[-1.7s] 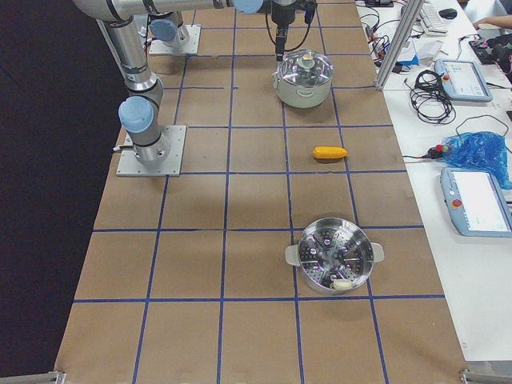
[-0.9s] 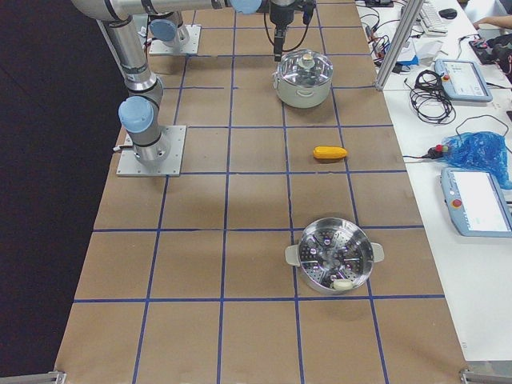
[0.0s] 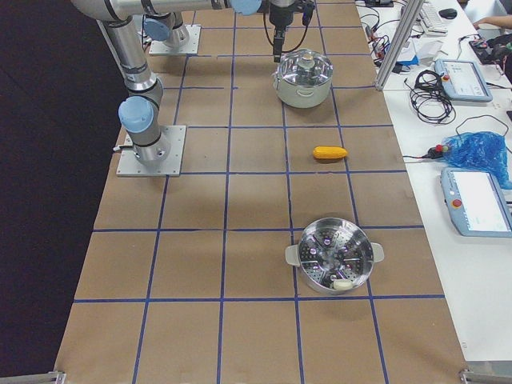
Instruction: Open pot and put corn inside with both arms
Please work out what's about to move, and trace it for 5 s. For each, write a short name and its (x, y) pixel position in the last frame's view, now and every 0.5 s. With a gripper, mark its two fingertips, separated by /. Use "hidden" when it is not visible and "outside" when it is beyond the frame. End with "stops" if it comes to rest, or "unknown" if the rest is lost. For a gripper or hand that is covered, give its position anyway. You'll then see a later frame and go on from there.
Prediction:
glass pot lid: (305, 66) (305, 66) (305, 66) (305, 66) (305, 66) (305, 66) hidden hidden (305, 6) (306, 18) (306, 30)
left gripper: (277, 62)/(277, 54) (277, 62)/(277, 54) (276, 62)/(276, 54) (276, 63)/(276, 54) (276, 63)/(276, 55) (276, 64)/(276, 56) (293, 85)/(293, 76) (316, 122)/(315, 112) (325, 150)/(324, 140) (325, 152)/(324, 143) (325, 155)/(325, 146)

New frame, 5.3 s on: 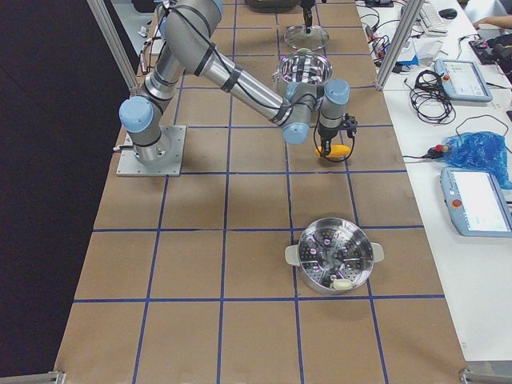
yellow corn cob: (334, 150) (325, 99) (315, 86) (304, 81) (300, 79) stops
left gripper: (326, 156)/(325, 148) (317, 104)/(316, 95) (308, 91)/(307, 82) (298, 84)/(298, 75) (289, 77)/(289, 68) (281, 71)/(281, 62) (273, 65)/(273, 56) (271, 60)/(271, 51) (271, 55)/(271, 46) (272, 50)/(272, 41) (273, 48)/(273, 39)

